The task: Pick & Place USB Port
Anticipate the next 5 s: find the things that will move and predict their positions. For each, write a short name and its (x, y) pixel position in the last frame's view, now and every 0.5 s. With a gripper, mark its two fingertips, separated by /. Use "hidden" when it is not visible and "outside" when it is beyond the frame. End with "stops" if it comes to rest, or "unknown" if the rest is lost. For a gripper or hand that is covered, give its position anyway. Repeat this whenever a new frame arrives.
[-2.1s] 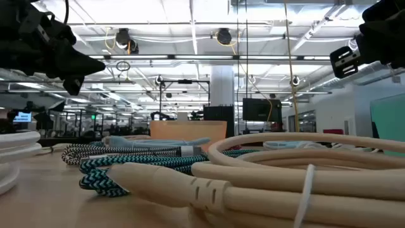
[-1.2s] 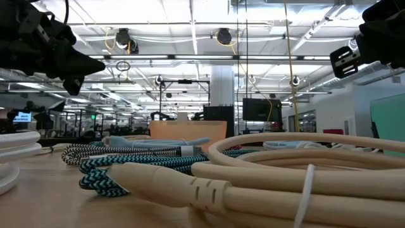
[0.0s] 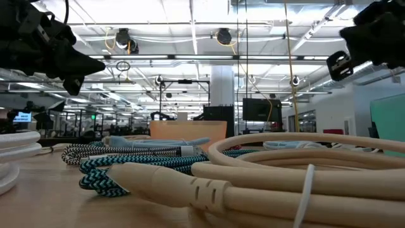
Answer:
robot's left gripper: (105, 67)/(104, 67) (105, 67)/(104, 67) (100, 23)/(99, 23) outside outside (115, 6)/(115, 5) (115, 8)/(115, 7) (115, 8)/(115, 7) (114, 8)/(114, 8) stops
robot's right gripper: (340, 47)/(340, 47) (313, 19)/(313, 19) (311, 39)/(311, 39) (313, 41)/(313, 41) outside outside/(282, 1) (289, 86)/(296, 91) (278, 99)/(287, 102) (273, 122)/(283, 124) (267, 137)/(281, 139) (266, 142)/(279, 144)

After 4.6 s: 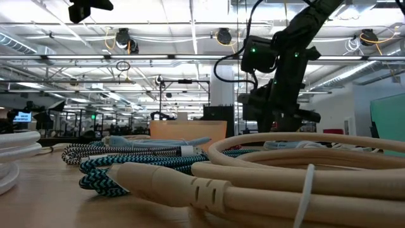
light blue coiled cable: (290, 147) (289, 147) (288, 147) (287, 147) (310, 133) (258, 75) (240, 50) (238, 38) (254, 33) (268, 26) (273, 22)
robot's left gripper: (113, 9)/(113, 9) (111, 8)/(111, 8) (111, 8)/(111, 7) (111, 7)/(111, 7) (112, 8)/(112, 7) (114, 9)/(114, 9) (139, 45)/(139, 44) (184, 44)/(184, 44) (212, 30)/(213, 17) (230, 47)/(232, 32) (237, 43)/(239, 26)
robot's right gripper: (267, 141)/(281, 143) (266, 142)/(279, 144) (278, 145)/(285, 146) (287, 146)/(288, 146) (340, 133)/(338, 134) (251, 69)/(251, 70) (228, 45)/(229, 46) (240, 33)/(240, 34) (254, 30)/(254, 32) (276, 14)/(275, 17) (275, 13)/(275, 16)

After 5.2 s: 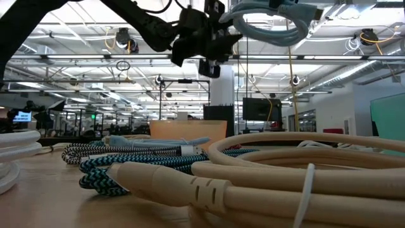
light blue coiled cable: (271, 22) (266, 21) (265, 24) (237, 5) (201, 34) (200, 18) (206, 11) (210, 7) (213, 19) (218, 48) (194, 73)
robot's left gripper: (240, 31)/(241, 15) (244, 18)/(246, 1) (246, 19)/(247, 13) (225, 4)/outside (194, 28)/(194, 24) (191, 5)/(192, 1) outside outside (192, 5)/outside (156, 32)/(161, 27) (155, 34)/(159, 30)
robot's right gripper: (275, 13)/(274, 16) (267, 15)/(266, 17) (265, 14)/(265, 18) outside outside (227, 18)/(236, 25) (220, 26)/(228, 33) (221, 29)/(228, 34) (226, 38)/(226, 38) (234, 68)/(235, 68) (214, 90)/(214, 90)

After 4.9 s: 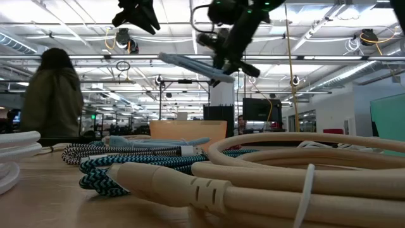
light blue coiled cable: (196, 67) (183, 96) (189, 104) (189, 115) (190, 125) (191, 132) stops
robot's left gripper: (156, 33)/(160, 29) (151, 33)/(155, 29) (151, 28)/(155, 24) (151, 27)/(154, 22) (150, 27)/(154, 23) (150, 27)/(154, 23) (150, 27)/(154, 23) (150, 27)/(153, 23) (149, 28)/(152, 23) stops
robot's right gripper: (216, 86)/(216, 86) (207, 107)/(207, 107) (213, 112)/(213, 112) (217, 127)/(218, 127) (216, 131)/(218, 131) (212, 129)/(218, 130) (211, 124)/(217, 125) (201, 78)/(203, 79) (197, 112)/(197, 112) (204, 122)/(204, 122) (211, 128)/(211, 128)

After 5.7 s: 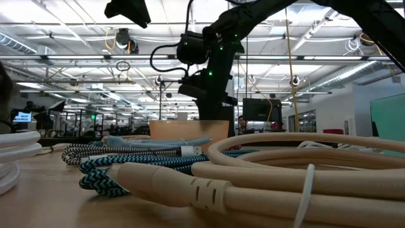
robot's left gripper: (147, 27)/(150, 23) (147, 27)/(150, 23) (147, 27)/(150, 23) (145, 28)/(148, 24) (144, 28)/(147, 24) (144, 28)/(147, 24) (143, 26)/(146, 20) (139, 26)/(142, 20) (139, 25)/(142, 20) stops
robot's right gripper: (211, 128)/(211, 128) (205, 125)/(205, 125) (211, 140)/(211, 140) (219, 144)/(219, 144) (194, 114)/(194, 114) (200, 50)/(200, 50) (259, 9)/(259, 9) (314, 71)/(314, 71) (325, 101)/(319, 106) (343, 130)/(332, 133) (340, 144)/(333, 144)

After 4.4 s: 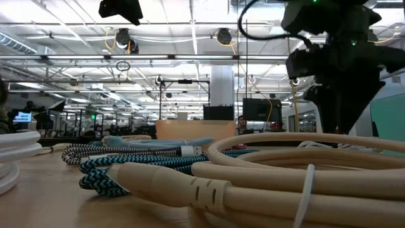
thin white coiled cable: (339, 149) (339, 149) (336, 127) (347, 30) hidden hidden hidden hidden hidden hidden hidden
robot's left gripper: (139, 24)/(141, 18) (138, 24)/(140, 18) (138, 24)/(141, 18) (139, 24)/(141, 19) (139, 25)/(141, 20) (138, 25)/(141, 19) (138, 25)/(140, 19) (139, 25)/(141, 19) (143, 22)/(146, 16) (146, 21)/(149, 15) (151, 17)/(154, 11)
robot's right gripper: (342, 125)/(330, 128) (338, 143)/(330, 144) (341, 134)/(340, 134) (349, 16)/(348, 17) outside outside outside outside outside/(359, 10) (263, 59)/(270, 67) (250, 106)/(258, 112)

